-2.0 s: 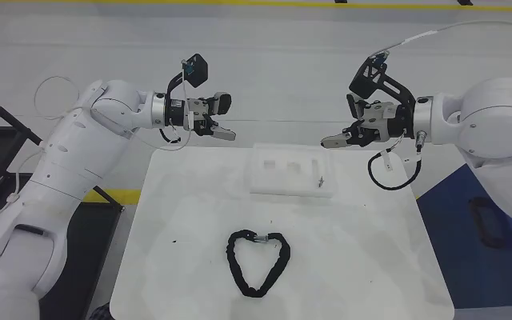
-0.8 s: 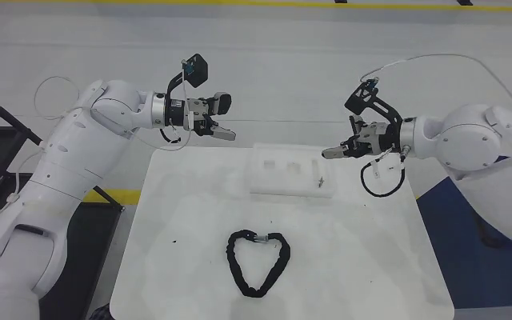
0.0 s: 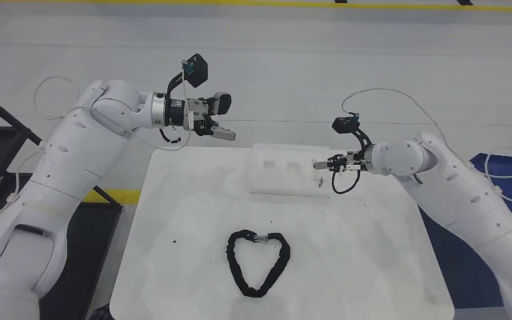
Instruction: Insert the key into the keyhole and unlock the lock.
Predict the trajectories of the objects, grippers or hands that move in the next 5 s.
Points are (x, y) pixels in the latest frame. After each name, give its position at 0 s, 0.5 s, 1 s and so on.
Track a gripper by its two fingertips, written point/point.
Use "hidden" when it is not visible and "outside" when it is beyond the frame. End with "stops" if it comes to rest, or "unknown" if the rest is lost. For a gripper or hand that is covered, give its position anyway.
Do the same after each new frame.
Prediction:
small silver key: (321, 182) (321, 182) (321, 182) (321, 182) (321, 182) (321, 182) (320, 182) (317, 178) (312, 169) (307, 160) (324, 146)
robot's right gripper: (313, 166)/(346, 160) (302, 180)/(333, 175) (303, 178)/(334, 173) (301, 178)/(333, 173) (299, 182)/(331, 179) (305, 184)/(326, 182) (312, 184)/(324, 183) (317, 181)/(318, 181) (313, 164)/(313, 164) (302, 159)/(303, 159) (323, 144)/(323, 144)

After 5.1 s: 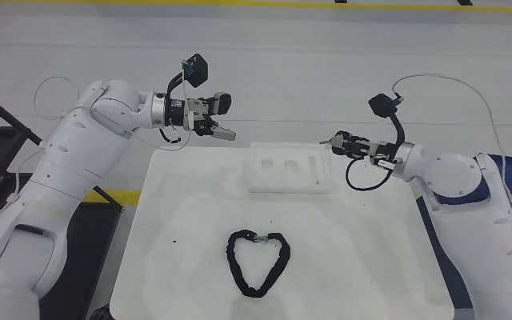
small silver key: (328, 142) (357, 131) stops
robot's left gripper: (231, 102)/(235, 139) (231, 102)/(235, 139) (231, 102)/(235, 139) (234, 139)/(239, 179) (253, 175)/(251, 219) (252, 179)/(250, 222) (248, 185)/(250, 226) (261, 203)/(255, 247) (262, 216)/(246, 259) (264, 215)/(251, 255) (262, 233)/(262, 235)
robot's right gripper: (329, 140)/(330, 140) (360, 130)/(360, 130) stops

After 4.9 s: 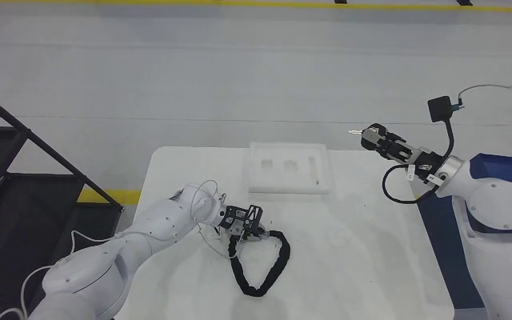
small silver key: (358, 132) (358, 132) (339, 156) (319, 180) (311, 190) (306, 190) (307, 184) (307, 183) (306, 182) (304, 182) (302, 181)
black chain lock: (259, 261) (260, 255) (271, 234) (281, 213) (286, 209) (286, 202) (290, 200) (292, 197) stops
robot's left gripper: (263, 231)/(260, 240) (269, 225)/(268, 227) (280, 210)/(280, 212) (290, 197)/(290, 199) (293, 194)/(293, 196) (295, 188)/(295, 190) (296, 182)/(296, 184) stops
robot's right gripper: (362, 131)/(362, 131) (362, 131)/(362, 131) (345, 152)/(346, 152) (317, 182)/(318, 182) (313, 187)/(313, 187) (305, 188)/(306, 188) (307, 182)/(307, 181) (308, 179)/(309, 179) (305, 180)/(306, 180) stops

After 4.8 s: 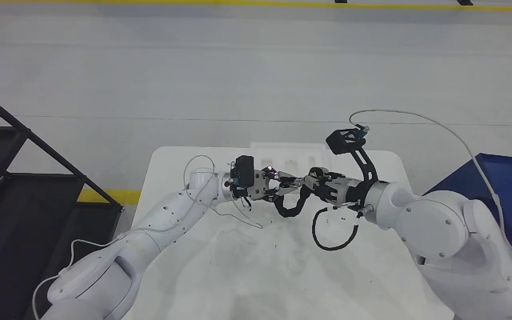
small silver key: (302, 182) (301, 180) (300, 178) (298, 182) (298, 182) (344, 226) (362, 233) (371, 231) stops
black chain lock: (292, 196) (292, 196) (293, 195) (293, 198) (294, 199) (289, 197) (283, 199) (277, 202) (272, 202) (267, 202) (266, 202)
robot's left gripper: (298, 181)/(298, 183) (299, 181)/(299, 183) (299, 178)/(299, 180) (301, 183)/(301, 185) (302, 183)/(302, 185) (298, 180)/(298, 182) (290, 179)/(290, 181) (282, 181)/(282, 183) (271, 182)/(271, 184) stops
robot's right gripper: (304, 178)/(305, 178) (303, 175)/(304, 175) (301, 175)/(302, 175) (299, 178)/(300, 178) (296, 178)/(300, 177) (296, 167)/(309, 164) (313, 181)/(347, 167) (337, 207)/(374, 198) (342, 231)/(379, 224) (342, 228)/(379, 224) (348, 227)/(380, 234)

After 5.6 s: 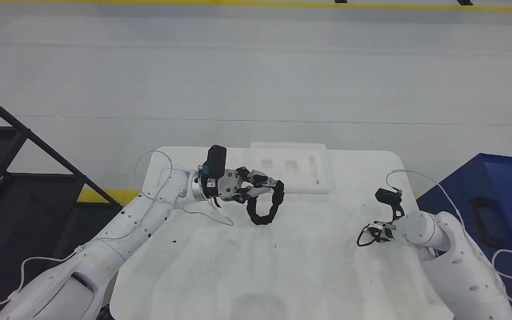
small silver key: (371, 232) (371, 232) (367, 228) (357, 209) (342, 184) (330, 172) (324, 171) (323, 172) (322, 174) (322, 176) (320, 177)
robot's right gripper: (361, 229)/(376, 233) (367, 232)/(369, 232) (366, 225)/(366, 225) (356, 205)/(356, 205) (343, 177)/(343, 177) (329, 167)/(329, 167) (325, 170)/(325, 170) (323, 169)/(323, 169) (322, 172)/(322, 172) (324, 174)/(324, 174) (322, 177)/(323, 177)

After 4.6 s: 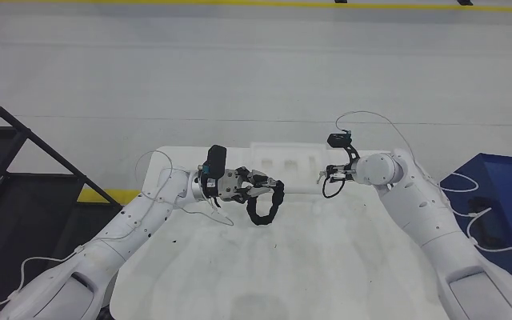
robot's right gripper: (324, 174)/(324, 174) (322, 177)/(323, 177) (312, 179)/(332, 172) (318, 197)/(335, 169) (317, 198)/(331, 168) (318, 198)/(329, 165) (315, 197)/(324, 166) (314, 187)/(320, 168) (315, 183)/(318, 175) (316, 178)/(316, 177) (317, 169)/(317, 168)

